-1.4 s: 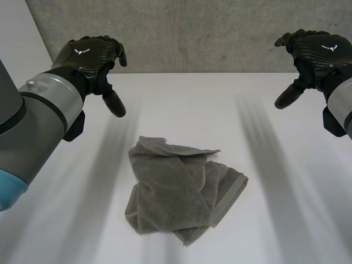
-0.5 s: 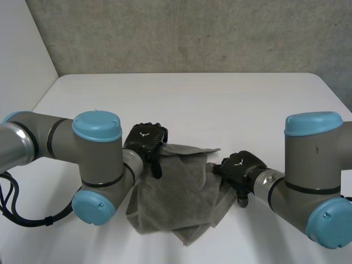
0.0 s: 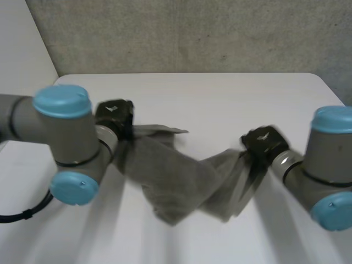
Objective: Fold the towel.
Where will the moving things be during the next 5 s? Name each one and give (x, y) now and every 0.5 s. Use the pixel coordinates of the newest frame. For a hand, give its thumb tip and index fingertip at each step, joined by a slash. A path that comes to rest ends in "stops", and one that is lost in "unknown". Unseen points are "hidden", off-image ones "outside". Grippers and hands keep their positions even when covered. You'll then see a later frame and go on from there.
gray towel: (186, 173) (190, 170) (195, 166) stops
left robot hand: (129, 138)/(131, 129) (120, 165)/(124, 142) (110, 191)/(117, 156) (132, 182)/(141, 142) (165, 163)/(169, 130) (163, 169)/(167, 150) (151, 170)/(158, 150) (172, 175)/(179, 139) (168, 178)/(171, 152) (158, 179)/(160, 161) (137, 176)/(140, 162)
right robot hand: (254, 170)/(246, 154) (277, 186)/(254, 160) (299, 201)/(262, 167) (303, 182)/(271, 140) (297, 163)/(276, 119) (293, 171)/(270, 129) (295, 174)/(269, 132) (292, 180)/(265, 139) (291, 186)/(263, 144) (290, 189)/(262, 147) (289, 189)/(261, 147)

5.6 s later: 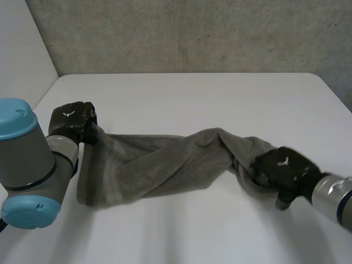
gray towel: (181, 166) (180, 166) (185, 153) (175, 165) (176, 168) (173, 131) (161, 39) (185, 72) (199, 160) (210, 186) (213, 186)
left robot hand: (93, 141)/(95, 125) (89, 142)/(91, 127) (74, 120)/(78, 105) (79, 123)/(84, 108) (84, 131)/(89, 116) (85, 131)/(89, 117) outside (74, 61)/(77, 48) (89, 132)/(92, 119) (87, 137)/(91, 124) (87, 138)/(91, 126)
right robot hand: (281, 207)/(253, 168) (271, 206)/(244, 177) (300, 151)/(292, 128) (295, 164)/(285, 133) (274, 177)/(258, 149) (260, 184)/(246, 166) outside (257, 116)/(244, 96) (273, 201)/(245, 176) (297, 221)/(250, 183) (280, 158)/(262, 129)

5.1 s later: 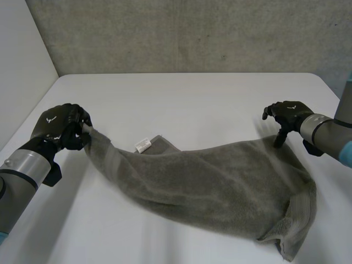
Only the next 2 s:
gray towel: (213, 186) (213, 186) (213, 186) (203, 110) (195, 50)
right robot hand: (277, 146)/(264, 118) (279, 147)/(271, 126) (281, 147)/(272, 135) outside outside

